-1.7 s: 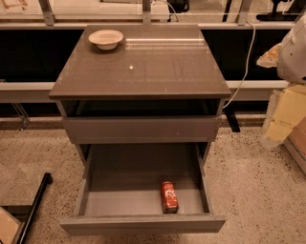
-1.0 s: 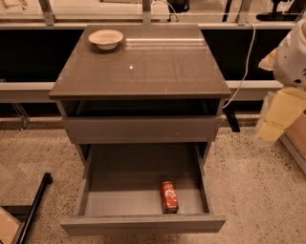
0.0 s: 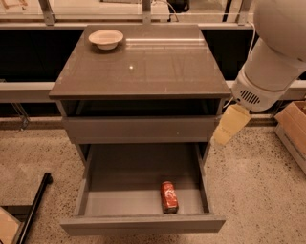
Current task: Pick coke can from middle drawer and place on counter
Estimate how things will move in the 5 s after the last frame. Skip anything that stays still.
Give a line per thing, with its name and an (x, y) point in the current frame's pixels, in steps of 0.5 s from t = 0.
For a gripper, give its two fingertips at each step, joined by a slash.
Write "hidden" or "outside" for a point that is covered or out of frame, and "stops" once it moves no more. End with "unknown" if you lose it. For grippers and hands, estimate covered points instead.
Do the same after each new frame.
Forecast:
robot gripper with yellow fingers: (217, 146)/(245, 91) (203, 146)/(235, 102) (184, 149)/(224, 117) (170, 152)/(216, 128) (166, 158)/(212, 138) (161, 165)/(207, 150) (160, 169)/(204, 156) (157, 173)/(201, 164) (154, 178)/(198, 177) (152, 183)/(194, 187) (150, 188)/(191, 195)

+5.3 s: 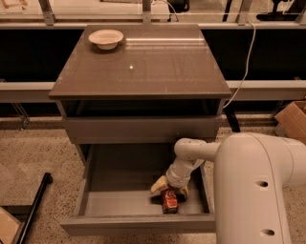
red coke can: (169, 197) (169, 197) (168, 195) (173, 189) (179, 181) (194, 168) (205, 144) (207, 115) (207, 98) (199, 79) (191, 61)
robot gripper with yellow fingers: (152, 191)/(186, 197) (159, 193)/(180, 194) (161, 191)/(177, 193) (167, 185)/(183, 187) (175, 176)/(189, 178) (188, 163)/(202, 163) (197, 142)/(210, 139) (200, 115)/(211, 111) (200, 99)/(210, 94) (192, 80)/(202, 75) (185, 61)/(193, 56)

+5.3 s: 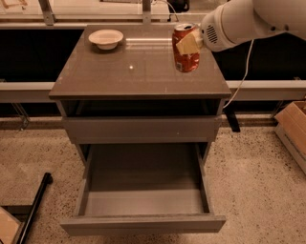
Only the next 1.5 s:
red coke can: (186, 48) (183, 44) (178, 43) (174, 53)
robot gripper with yellow fingers: (179, 49)/(187, 44) (177, 46)/(185, 40) (173, 44)/(180, 40) (165, 52)/(172, 46)

